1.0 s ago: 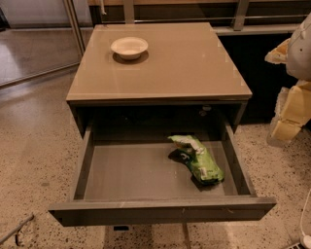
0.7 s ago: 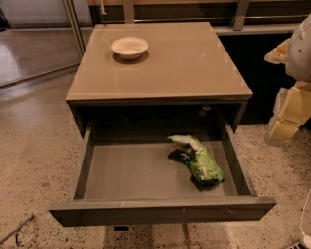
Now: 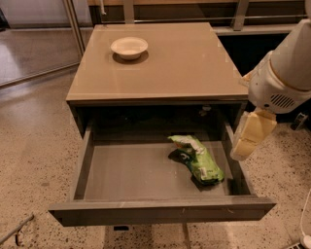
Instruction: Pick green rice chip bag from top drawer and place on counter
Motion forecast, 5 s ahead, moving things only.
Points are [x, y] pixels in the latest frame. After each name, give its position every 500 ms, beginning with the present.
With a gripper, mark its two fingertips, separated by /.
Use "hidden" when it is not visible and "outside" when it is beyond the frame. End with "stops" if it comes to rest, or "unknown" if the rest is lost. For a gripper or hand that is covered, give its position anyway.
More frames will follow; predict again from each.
robot gripper with tan fingers: [237, 157]/[241, 82] [231, 163]/[235, 90] [226, 169]/[230, 98] [218, 174]/[224, 108] [205, 178]/[214, 122] [195, 179]/[206, 130] [187, 176]/[198, 134] [185, 179]/[196, 140] [186, 182]/[195, 147] [187, 179]/[194, 154] [190, 175]/[195, 156]

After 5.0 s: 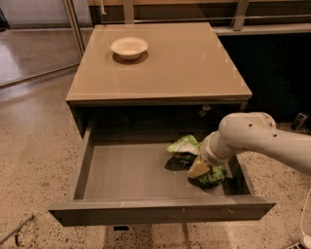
green rice chip bag: [199, 161] [195, 158] [193, 140] [189, 118] [184, 102] [180, 86] [173, 70] [171, 62] [169, 62] stops
robot gripper with tan fingers: [190, 175]/[195, 156] [190, 167]/[193, 146] [189, 149]/[190, 124] [187, 128]/[186, 100] [182, 113]/[181, 84] [177, 97]/[175, 67] [173, 81]/[171, 52] [170, 74]/[168, 47] [168, 71]/[167, 47] stops

